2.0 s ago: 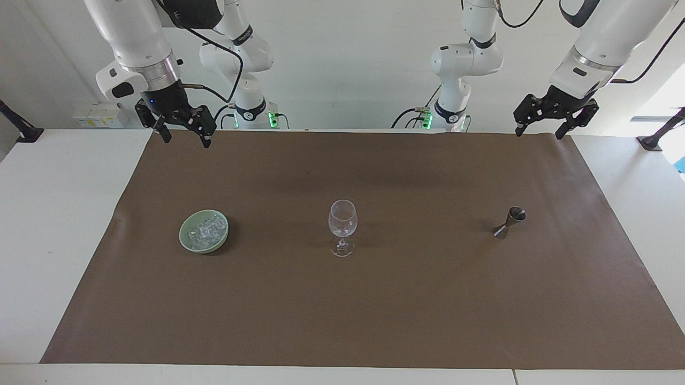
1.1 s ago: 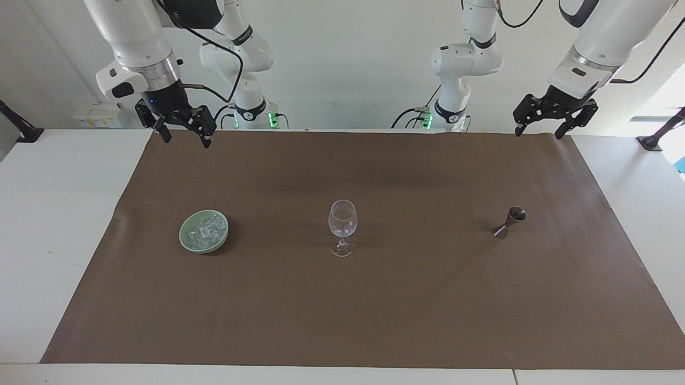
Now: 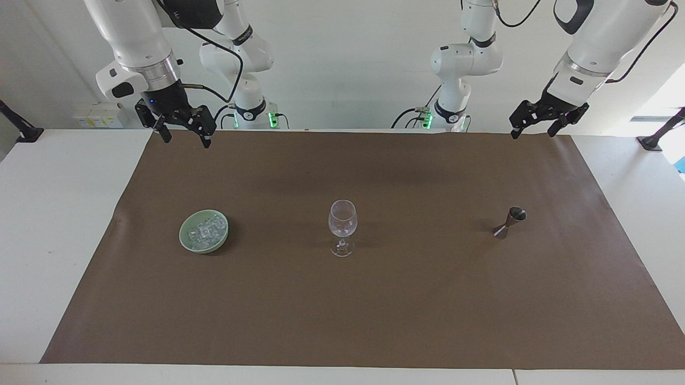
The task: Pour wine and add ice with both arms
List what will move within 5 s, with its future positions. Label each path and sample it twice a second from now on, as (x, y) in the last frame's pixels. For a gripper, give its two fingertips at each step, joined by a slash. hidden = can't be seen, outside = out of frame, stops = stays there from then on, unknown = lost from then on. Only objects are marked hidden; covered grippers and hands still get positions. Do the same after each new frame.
robot's left gripper: (516, 135)/(550, 133) (522, 139)/(544, 129) (546, 144)/(551, 128) (558, 167)/(545, 147) (560, 189)/(534, 168) (551, 198)/(524, 180) (541, 206)/(514, 188) (533, 215)/(505, 199) (526, 227)/(498, 212) (523, 230)/(495, 216) (519, 232)/(492, 220)

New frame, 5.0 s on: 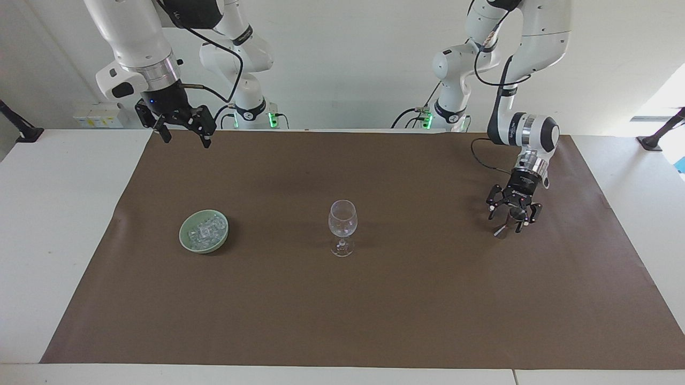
steel jigger: (510, 222) (510, 222) (509, 222) (512, 222) (516, 227) (499, 230) (469, 225) (430, 220) (400, 215) (384, 212) (380, 211)
robot's left gripper: (519, 232)/(493, 220) (516, 233)/(497, 224) (511, 232)/(502, 228) (513, 232)/(506, 229) (517, 238)/(510, 235) (502, 240)/(495, 237) (470, 235)/(463, 231) (432, 231)/(424, 227) (401, 227)/(394, 223) (386, 223)/(379, 219) (381, 223)/(375, 219)

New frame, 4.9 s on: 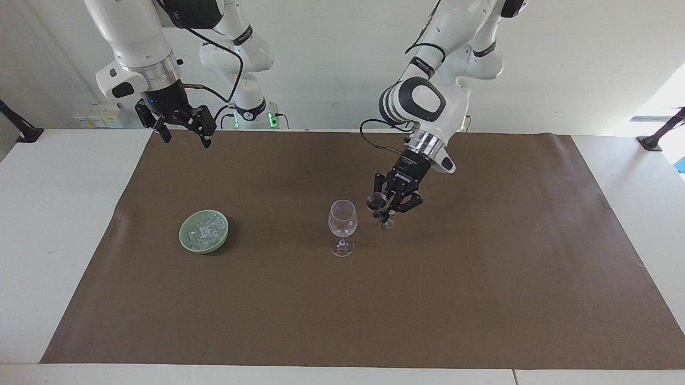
steel jigger: (381, 211) (374, 213) (369, 215) (367, 215) (363, 215) (362, 214) (363, 215) (365, 215) (363, 213) (365, 214) (369, 216)
robot's left gripper: (383, 223)/(376, 219) (374, 226)/(368, 223) (369, 227)/(364, 223) (369, 227)/(364, 224) (364, 226)/(359, 222) (362, 225)/(358, 222) (362, 224)/(359, 222) (366, 225)/(363, 223) (363, 222)/(360, 220) (365, 222)/(362, 221) (369, 225)/(367, 223)

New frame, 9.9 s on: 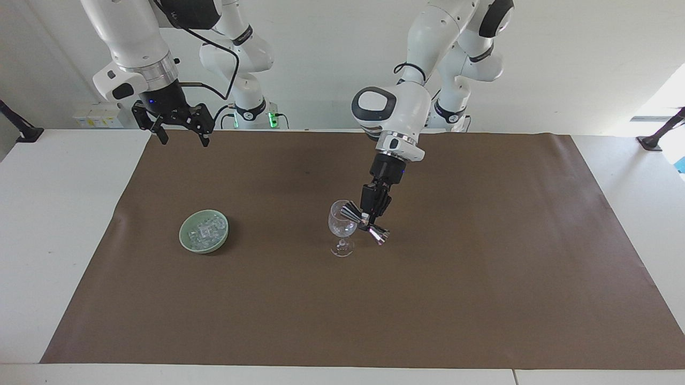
steel jigger: (365, 222) (369, 222) (377, 218) (383, 213) (393, 218) (418, 223) (444, 218) (465, 212) (486, 205) (502, 207) (504, 216)
robot's left gripper: (364, 231)/(367, 232) (368, 230)/(370, 231) (378, 226)/(378, 226) (385, 223)/(382, 221) (398, 229)/(391, 227) (424, 236)/(416, 233) (449, 234)/(441, 230) (468, 224)/(460, 220) (485, 213)/(479, 208) (503, 216)/(497, 212) (503, 228)/(497, 224)
robot's right gripper: (167, 141)/(205, 144) (162, 141)/(200, 144) (162, 141)/(200, 144) (162, 142)/(200, 145) (164, 142)/(202, 145) (164, 142)/(202, 145) (162, 142)/(199, 145) (161, 143)/(198, 146) (157, 152)/(195, 155) (163, 179)/(198, 181) (169, 206)/(202, 208)

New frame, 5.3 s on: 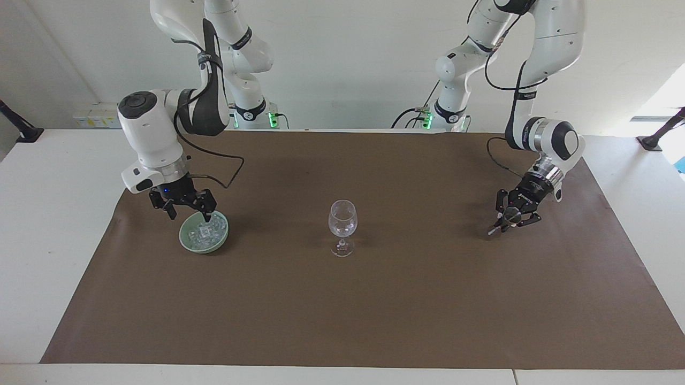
clear ice cube: (204, 230) (204, 230) (204, 230) (204, 230) (205, 229) (240, 223) (307, 213) (332, 204) (336, 204) (346, 220) (344, 227)
robot's left gripper: (504, 232)/(498, 228) (501, 235)/(495, 230) (498, 236)/(492, 231) (496, 236)/(490, 232) (497, 237)/(488, 231) (505, 240)/(486, 226) (515, 235)/(491, 216) (529, 222)/(509, 203) (555, 210)/(545, 192) (567, 202)/(571, 189) (575, 191)/(593, 182)
robot's right gripper: (175, 218)/(207, 220) (174, 228)/(205, 230) (192, 226)/(221, 226) (199, 229)/(212, 229) (198, 228)/(205, 228) (238, 224)/(246, 223) (304, 213)/(312, 213) (330, 204)/(338, 203) (334, 204)/(342, 202) (330, 204)/(346, 201) (325, 203)/(349, 199)

